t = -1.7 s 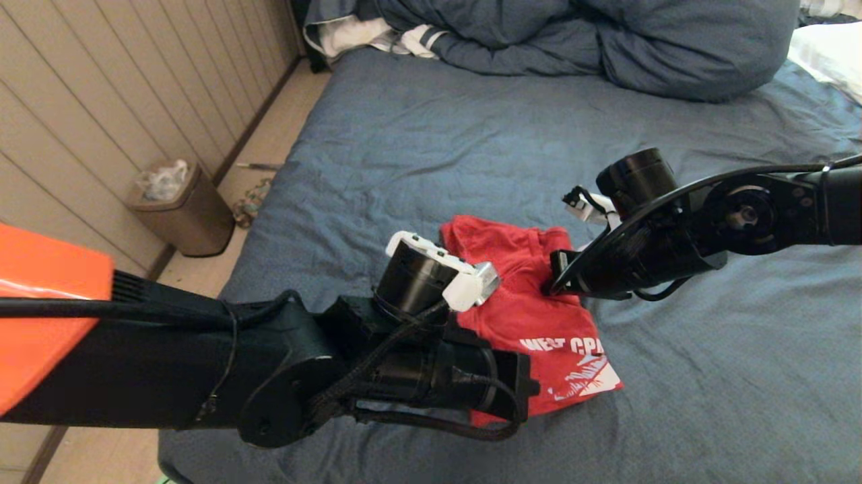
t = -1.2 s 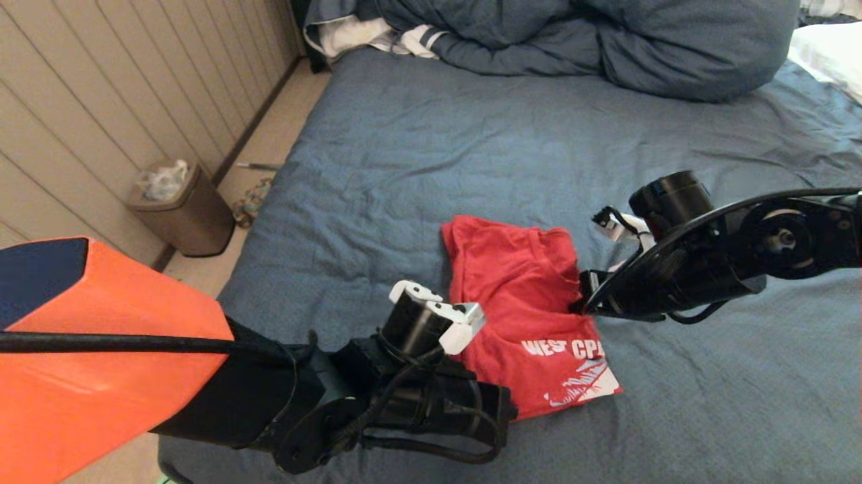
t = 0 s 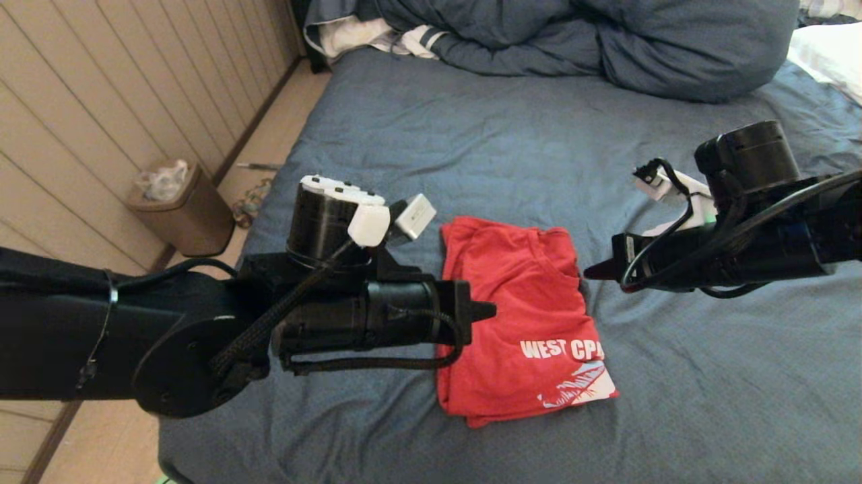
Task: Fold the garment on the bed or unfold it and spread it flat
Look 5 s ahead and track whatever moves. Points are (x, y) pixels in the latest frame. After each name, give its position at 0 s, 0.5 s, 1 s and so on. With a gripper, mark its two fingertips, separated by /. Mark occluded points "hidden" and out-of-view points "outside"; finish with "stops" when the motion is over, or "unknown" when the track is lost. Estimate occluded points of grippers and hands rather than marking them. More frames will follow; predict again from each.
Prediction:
robot's left gripper: (496, 311)/(497, 311) (513, 289)/(513, 289) (474, 276)/(474, 275) (449, 256)/(450, 256) (437, 244)/(438, 244) (377, 199)/(378, 199) (96, 230)/(97, 230) outside outside outside outside
robot's right gripper: (583, 274)/(585, 274) (556, 288)/(558, 289) (548, 321)/(550, 321) (572, 341)/(574, 341) (601, 346)/(603, 346) (643, 308)/(645, 308) (827, 355)/(829, 355) outside outside outside outside

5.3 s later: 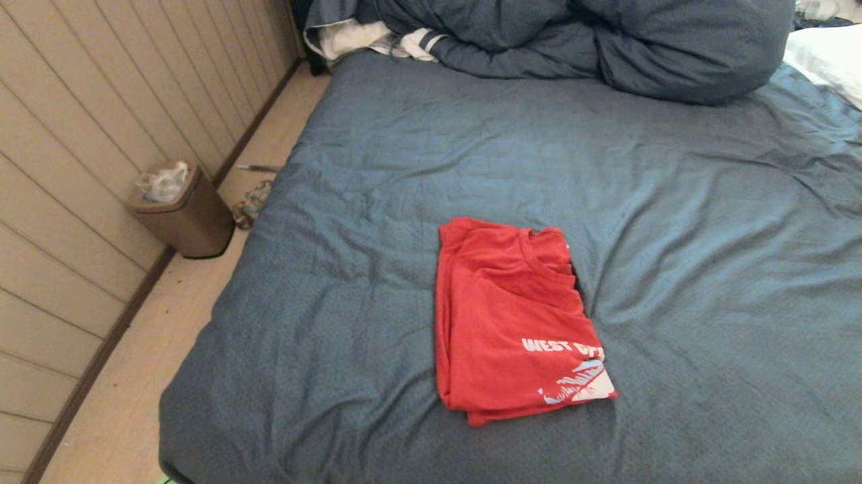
robot's left gripper: outside outside outside outside outside outside outside outside outside outside (185, 291)/(186, 291)
robot's right gripper: outside outside outside outside outside outside outside outside outside (840, 270)/(843, 270) (613, 277)/(615, 277)

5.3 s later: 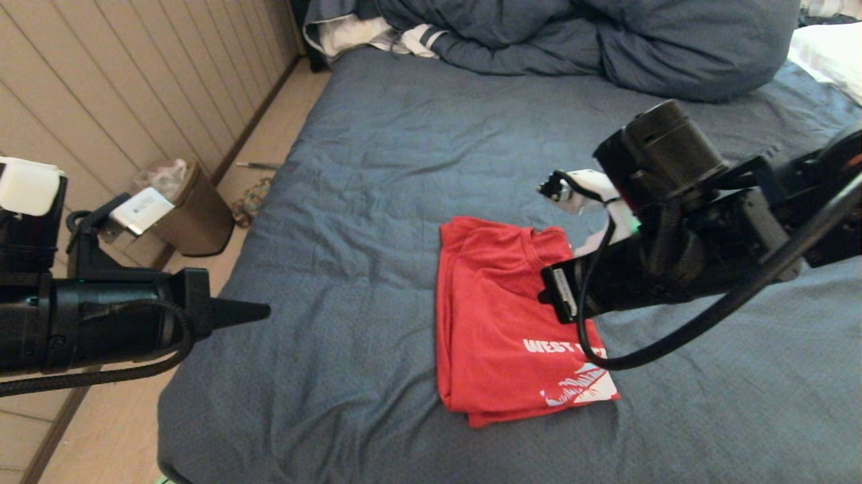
red printed t-shirt: (516, 325) (516, 325) (516, 325) (516, 325) (517, 324) (531, 324) (565, 327) (599, 330) (611, 331) stops
robot's left gripper: (265, 309)/(266, 309) (273, 322)/(274, 322) (273, 328)/(274, 328) (275, 326)/(276, 326) (276, 327)/(276, 326) (277, 327)/(278, 327) (277, 331)/(278, 331) (279, 334)/(280, 334) (280, 336)/(281, 336) (290, 328)/(290, 327) (335, 325)/(335, 325)
robot's right gripper: (538, 298)/(541, 297) (468, 338)/(497, 319) (440, 362)/(488, 324) (448, 360)/(478, 336) (469, 341)/(471, 340) (552, 263)/(554, 262) (705, 268)/(708, 268) (788, 330)/(791, 331) (777, 363)/(809, 368) (781, 306)/(837, 313) (792, 266)/(795, 266)

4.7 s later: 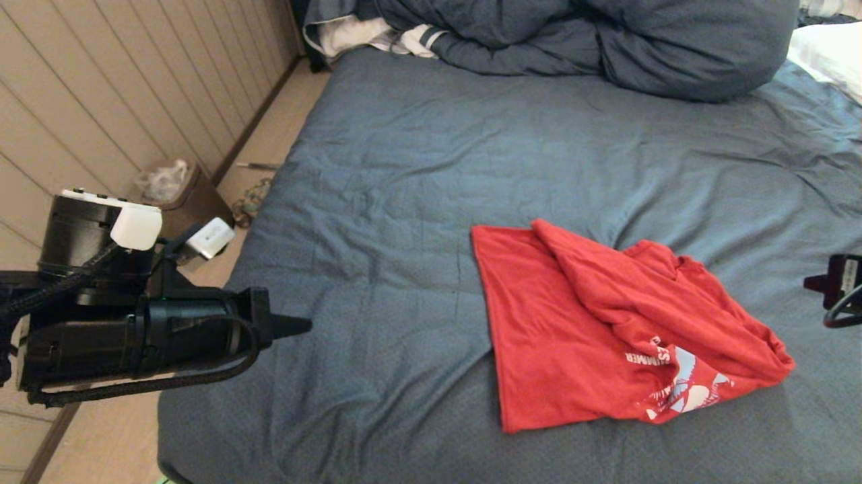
red printed t-shirt: (614, 331) (614, 331) (614, 331) (614, 331) (614, 331) (614, 331) (615, 331) (612, 332) (574, 329) (497, 330) (458, 335)
robot's left gripper: (309, 325)/(310, 325) (371, 326)/(372, 325) (425, 334)/(466, 330) (474, 340)/(534, 339) (488, 343)/(553, 344) (505, 341)/(560, 343) (536, 341)/(537, 341) (531, 343)/(533, 343) (445, 328)/(446, 328) (357, 320)/(358, 320) (300, 345)/(301, 345)
robot's right gripper: (802, 282)/(818, 284) (775, 261)/(777, 262) (757, 263)/(759, 264) (756, 269)/(758, 270) (762, 278)/(765, 279) (765, 281)/(768, 281) (777, 280)/(780, 281) (784, 281)/(786, 282) (784, 281)/(786, 282) (785, 285)/(788, 286) (777, 294)/(779, 295)

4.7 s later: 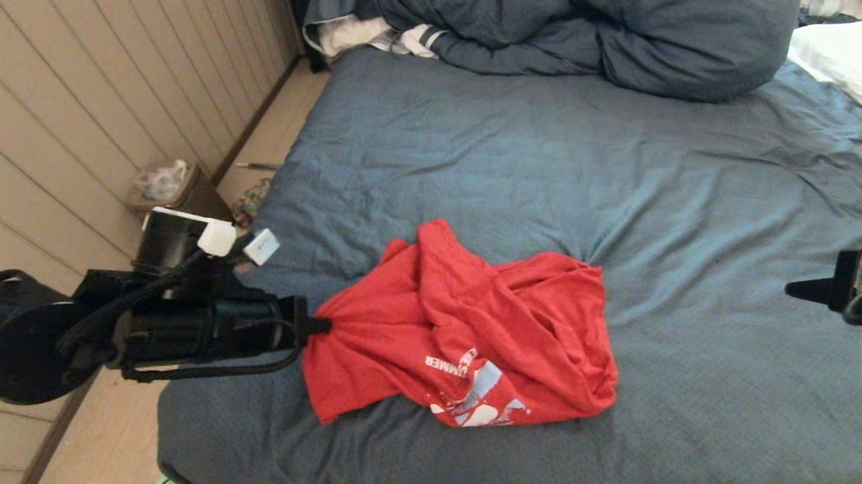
red printed t-shirt: (469, 331) (453, 337) (442, 342) (442, 342) (442, 342) (442, 342) (442, 342) (442, 342) (442, 344) (443, 349) (444, 354)
robot's left gripper: (328, 326)/(329, 326) (297, 350)/(299, 349) (266, 324)/(300, 318) (223, 255)/(266, 239) (286, 229)/(287, 228) (341, 215)/(342, 215) (342, 244)/(343, 244) (334, 249)/(335, 249) (334, 252)/(335, 252) (335, 251)/(335, 250) (336, 245)/(337, 245)
robot's right gripper: (783, 289)/(785, 289) (775, 298)/(777, 299) (761, 301)/(764, 302) (704, 275)/(706, 276) (600, 256)/(601, 256) (507, 250)/(509, 250) (436, 279)/(462, 276) (415, 280)/(459, 276) (434, 280)/(436, 280) (440, 285)/(442, 285) (512, 393)/(514, 392)

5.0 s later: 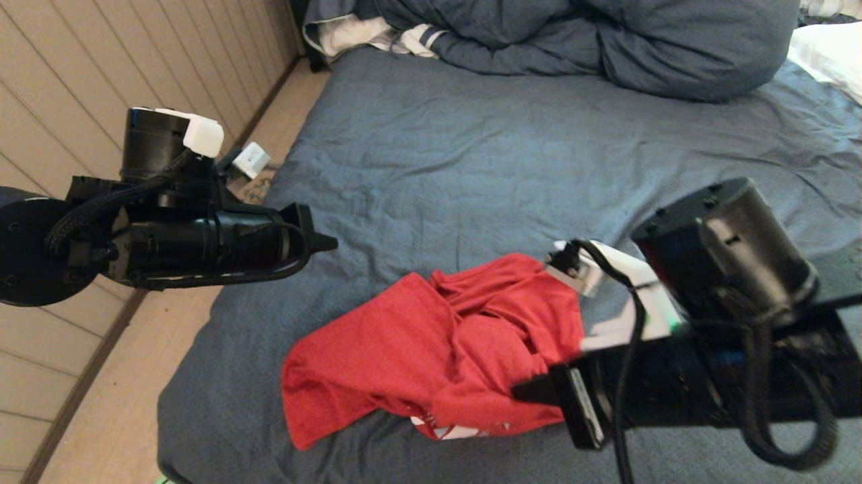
red printed t-shirt: (444, 354) (449, 375) (449, 382) stops
robot's left gripper: (336, 245)/(337, 245) (345, 249)/(345, 249) (346, 252)/(347, 252) (353, 227)/(354, 227) (377, 239)/(378, 239) (401, 264)/(402, 264) (391, 262)/(425, 259) (378, 268)/(426, 266) (399, 270)/(407, 269) (409, 272)/(410, 272) (412, 274)/(413, 274)
robot's right gripper: (512, 393)/(514, 392) outside outside (588, 343)/(619, 330) (541, 268)/(543, 267) (529, 254)/(531, 254) (524, 256)/(526, 256) (521, 257)/(523, 257) (516, 267)/(518, 267) (511, 263)/(512, 263) (498, 254)/(528, 251)

